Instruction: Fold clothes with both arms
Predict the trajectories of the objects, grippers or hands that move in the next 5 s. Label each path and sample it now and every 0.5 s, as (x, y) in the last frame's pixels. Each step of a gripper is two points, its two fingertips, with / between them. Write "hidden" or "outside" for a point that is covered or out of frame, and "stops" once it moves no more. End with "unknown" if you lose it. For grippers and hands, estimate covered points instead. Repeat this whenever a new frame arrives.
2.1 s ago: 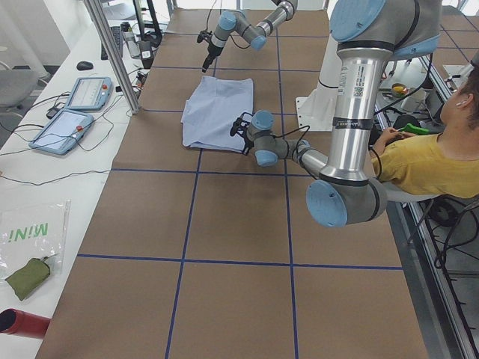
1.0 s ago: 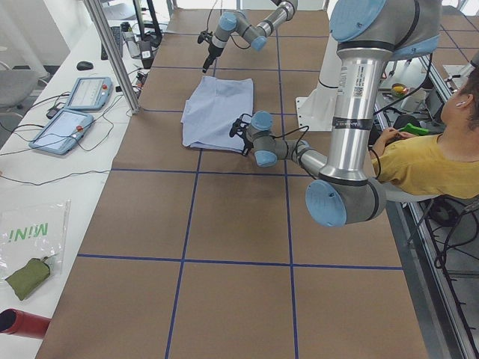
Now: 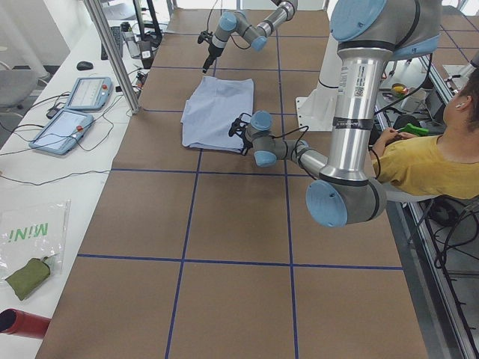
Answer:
light blue shirt: (219, 114) (219, 118) (219, 121) (211, 124) (206, 126) (200, 127) (196, 128) stops
robot's left gripper: (245, 150)/(245, 150) (248, 156)/(248, 156) (232, 162)/(232, 161) (189, 163)/(189, 163) (153, 151)/(153, 151) (145, 151)/(149, 147) (153, 152)/(165, 141) stops
robot's right gripper: (205, 74)/(211, 66) (205, 73)/(211, 66) (206, 73)/(212, 66) (207, 75)/(213, 67) (211, 80)/(217, 72) (220, 85)/(226, 79) (233, 96)/(241, 90) (237, 104)/(247, 98) (236, 107)/(245, 102) (236, 107)/(242, 104) (235, 109)/(240, 106)

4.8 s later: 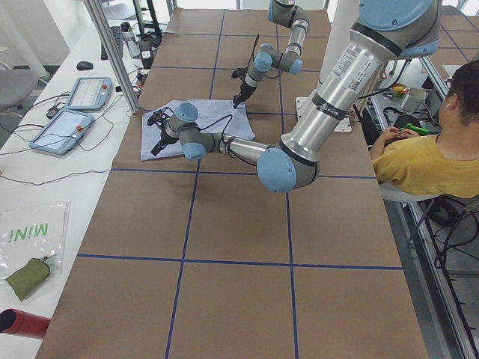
light blue shirt: (196, 128) (196, 128) (196, 128) (196, 128) (196, 127) (195, 127) (195, 127) (195, 127) (199, 124) (205, 120) (230, 112)
robot's left gripper: (155, 154)/(167, 143) (155, 154)/(167, 143) (159, 151)/(171, 139) (197, 144)/(206, 129) (235, 143)/(239, 126) (245, 140)/(245, 126) (248, 142)/(248, 130) (249, 142)/(249, 131) (251, 134)/(251, 134) (256, 117)/(256, 116) (276, 97)/(276, 96)
robot's right gripper: (235, 108)/(241, 105) (237, 108)/(238, 107) (237, 108)/(237, 107) (236, 107)/(237, 107) (236, 107)/(236, 106) (236, 106)/(236, 106) (236, 105)/(236, 105) (235, 105)/(236, 105) (235, 104)/(236, 104) (244, 91)/(244, 91) (270, 76)/(270, 76)

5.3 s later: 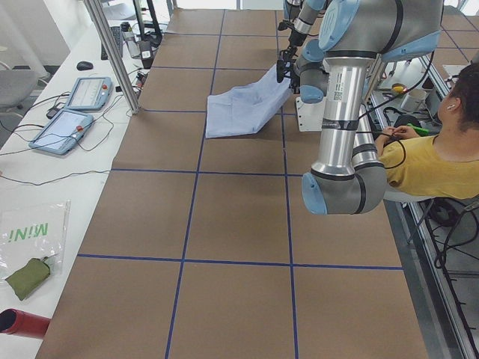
light blue shirt: (248, 106) (248, 106) (244, 110) (240, 114) (237, 115) (235, 115) (234, 114) stops
robot's left gripper: (290, 88)/(290, 87) (290, 84)/(290, 84) (267, 88)/(267, 88) (240, 100)/(240, 100) (225, 117)/(225, 117) (217, 124)/(217, 124) (211, 128)/(211, 128) (210, 126)/(213, 117) (212, 127)/(217, 113) stops
robot's right gripper: (282, 68)/(283, 68) (277, 65)/(277, 65) (261, 68)/(262, 68) (244, 78)/(245, 78) (233, 86)/(233, 86) (221, 92)/(222, 92) (215, 94)/(216, 94) (213, 96)/(220, 90) (222, 102)/(229, 94) (217, 105)/(225, 97) (194, 97)/(203, 89)

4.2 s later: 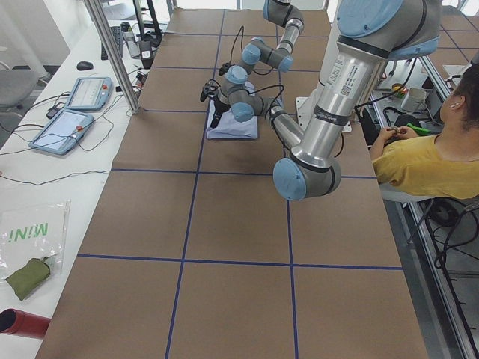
robot's left gripper: (212, 127)/(217, 113) (214, 125)/(219, 111) (218, 127)/(222, 113) (221, 134)/(224, 121) (205, 141)/(208, 128) (172, 148)/(177, 135) (181, 141)/(190, 128) (193, 142)/(206, 130) (195, 176)/(211, 161) (198, 211)/(212, 193) (212, 239)/(223, 215)
robot's right gripper: (224, 106)/(232, 97) (206, 103)/(214, 95) (188, 92)/(196, 84) (194, 88)/(202, 80) (198, 84)/(205, 76) (199, 83)/(206, 75) (203, 70)/(209, 61) (207, 45)/(208, 37) (219, 21)/(218, 13) (242, 7)/(241, 0) outside

